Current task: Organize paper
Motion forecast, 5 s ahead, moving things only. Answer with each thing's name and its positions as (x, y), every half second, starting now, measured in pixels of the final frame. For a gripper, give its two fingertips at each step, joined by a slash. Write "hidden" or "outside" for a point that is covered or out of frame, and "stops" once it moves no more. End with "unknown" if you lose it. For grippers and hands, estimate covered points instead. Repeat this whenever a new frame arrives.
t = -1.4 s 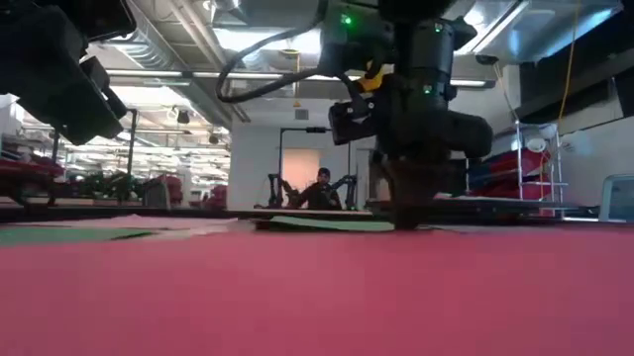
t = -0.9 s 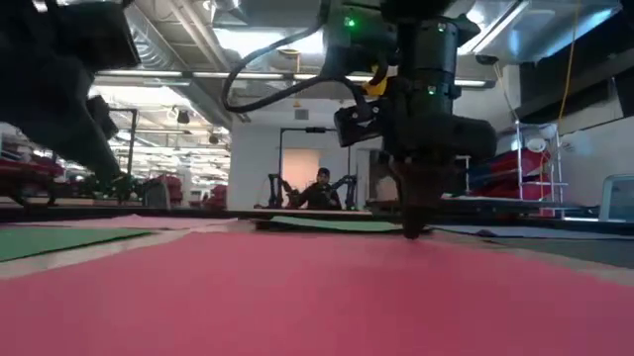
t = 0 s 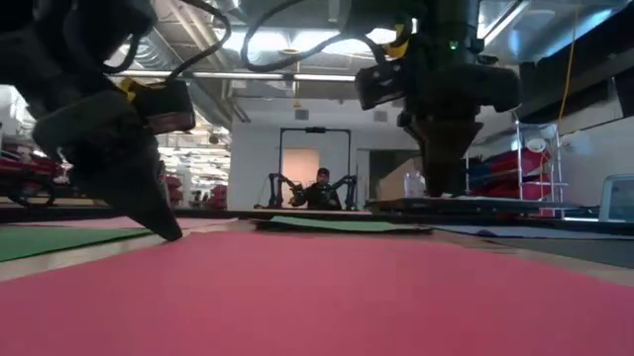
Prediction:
left gripper: (172, 241)/(180, 237) (179, 241)/(187, 236) (186, 240)/(194, 235) (193, 239)/(201, 234) (193, 240)/(200, 235) (192, 240)/(200, 235) (191, 240)/(199, 235) (177, 238)/(185, 233) (137, 203)/(145, 197) (100, 152)/(108, 144) (89, 151)/(98, 142)
right gripper: (432, 198)/(440, 196) (383, 210)/(391, 209) (335, 223)/(342, 222) (286, 235)/(293, 235) (285, 235)/(293, 236) (284, 235)/(292, 236) (280, 229)/(287, 230) (284, 218)/(293, 216) (294, 209)/(315, 206) (288, 211)/(323, 206) (289, 217)/(324, 209)

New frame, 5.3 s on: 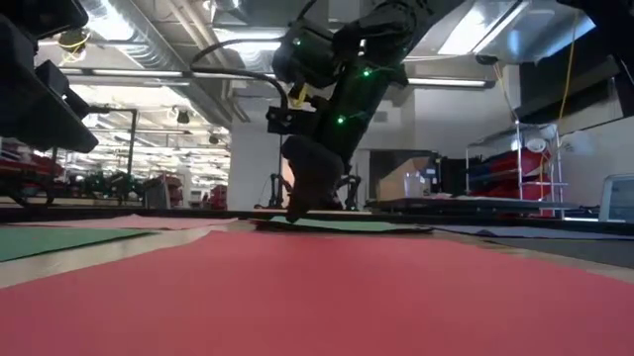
green paper sheet: (337, 224) (322, 221) (307, 218) (256, 186) (181, 135) (137, 169) (100, 224) (77, 257) (76, 257) (68, 257) (59, 257)
left gripper: (88, 152)/(97, 144) (95, 147)/(104, 139) (102, 142)/(110, 134) outside outside outside outside outside outside outside outside
right gripper: (290, 222)/(323, 211) (280, 212)/(302, 207) (269, 203)/(281, 203) (226, 141)/(234, 143) (161, 44)/(171, 44) (99, 36)/(135, 51) (37, 51)/(105, 85) (51, 77)/(120, 109) (177, 121)/(203, 120) (197, 162)/(211, 157) (191, 203)/(200, 200)

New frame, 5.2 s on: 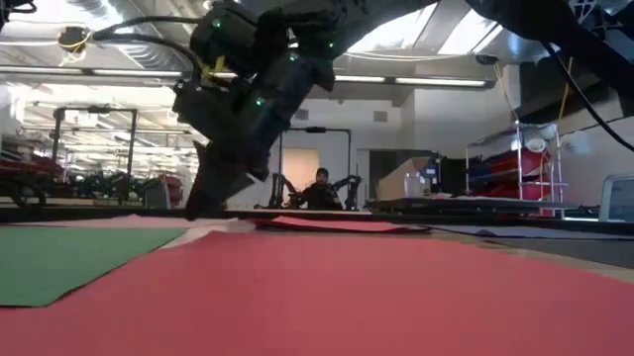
green paper sheet: (55, 257) (55, 257) (53, 254) (50, 250) (47, 245) (46, 243) stops
left gripper: outside (71, 95)/(80, 87) (74, 116)/(84, 109) (79, 152)/(89, 145) (84, 188)/(95, 181) (64, 203)/(74, 197) (27, 204)/(35, 200) outside outside outside outside
right gripper: (188, 220)/(195, 218) (280, 108)/(288, 106) outside outside outside outside outside outside outside outside outside

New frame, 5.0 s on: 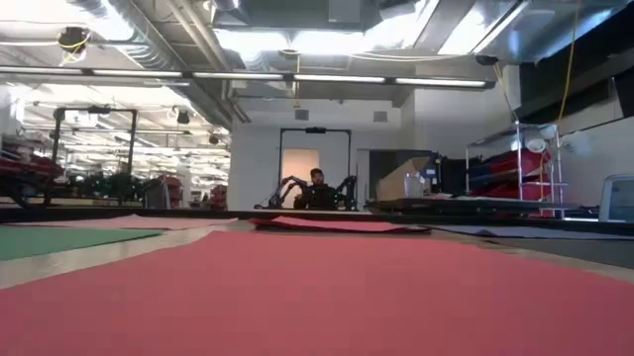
left gripper: outside outside outside outside outside outside outside outside outside (118, 184)/(128, 179) (170, 143)/(181, 138)

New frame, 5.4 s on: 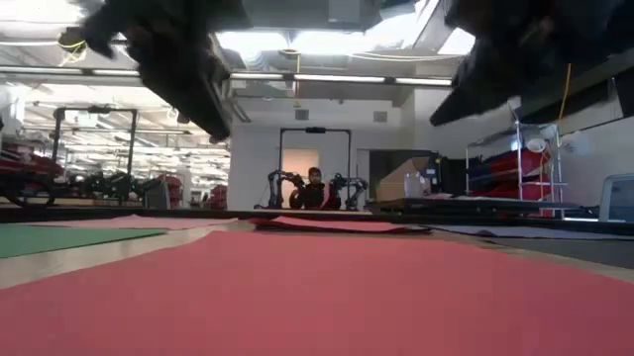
red paper sheet: (337, 224) (337, 224) (337, 224) (329, 220) (320, 215) (305, 213) (270, 226) (274, 236) stops
left gripper: (219, 141)/(228, 136) (246, 168)/(252, 164) (244, 219)/(250, 214) (242, 209)/(249, 204) (238, 197)/(245, 192) (214, 174)/(224, 168) (122, 108)/(141, 102) (170, 129)/(180, 126) (217, 165)/(223, 162) (243, 201)/(249, 199) (247, 219)/(254, 218)
right gripper: (430, 121)/(435, 126) (418, 156)/(423, 161) (417, 157)/(422, 162) (419, 158)/(424, 163) (421, 159)/(427, 164) (424, 161)/(430, 166) (426, 166)/(432, 170) (419, 156)/(425, 161) stops

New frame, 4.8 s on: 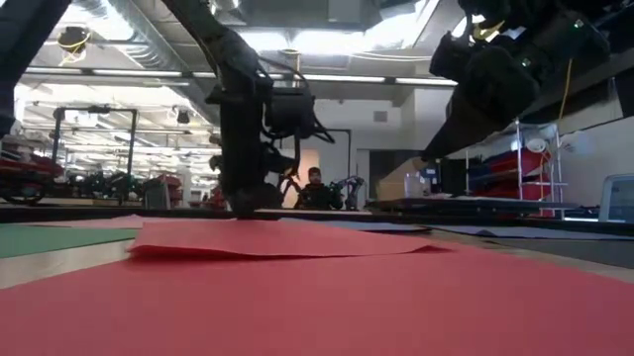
red paper sheet: (275, 238) (277, 240) (282, 245) (288, 256) (294, 266) (299, 273) (304, 280) (308, 290) stops
left gripper: (241, 219)/(248, 218) (256, 220)/(263, 219) (263, 221)/(271, 220) (283, 219)/(290, 218) (300, 219)/(307, 218) (309, 221)/(316, 220) (317, 222)/(325, 221) (338, 222)/(345, 220) (275, 214)/(282, 212) (263, 219)/(270, 217) (269, 227)/(276, 226)

